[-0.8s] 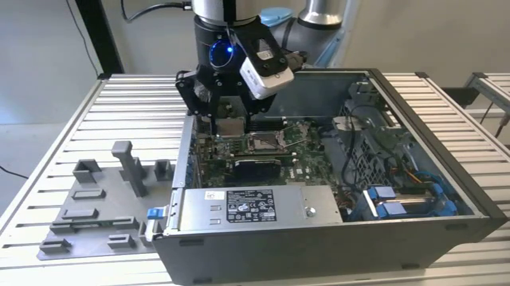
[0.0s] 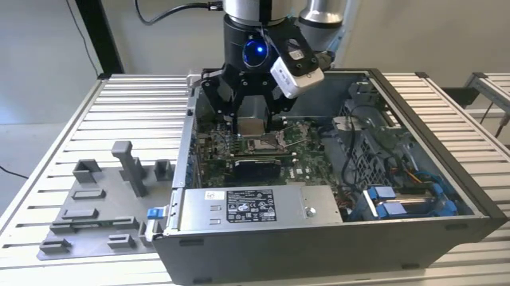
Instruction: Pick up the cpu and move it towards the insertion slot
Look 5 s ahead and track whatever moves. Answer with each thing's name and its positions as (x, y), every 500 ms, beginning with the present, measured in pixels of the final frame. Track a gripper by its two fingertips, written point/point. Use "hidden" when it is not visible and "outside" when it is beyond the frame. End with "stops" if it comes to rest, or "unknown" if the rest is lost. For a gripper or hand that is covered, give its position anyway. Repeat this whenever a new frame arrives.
square CPU chip: (251, 127) (260, 127) (269, 126) (279, 126) (286, 126) (285, 124) (284, 121) (281, 115) (278, 109) (275, 104) (273, 99)
gripper: (247, 131)/(247, 131) (259, 131)/(259, 131) (270, 131)/(270, 131) (280, 131)/(280, 131) (282, 131)/(282, 131) (282, 131)/(282, 131) (281, 126)/(281, 126) (279, 120)/(279, 120) (276, 114)/(276, 114) (273, 108)/(273, 108) (271, 103)/(271, 103)

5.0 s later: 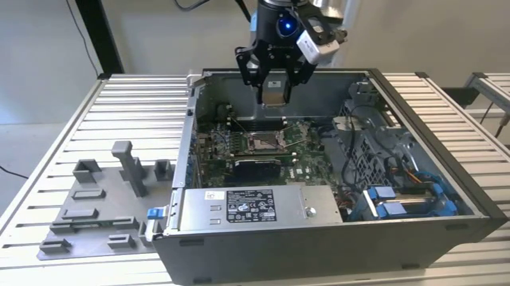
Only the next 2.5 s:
square CPU chip: (273, 99) (271, 95) (270, 92) stops
gripper: (271, 103)/(271, 103) (269, 98)/(269, 98) (268, 94)/(268, 94) stops

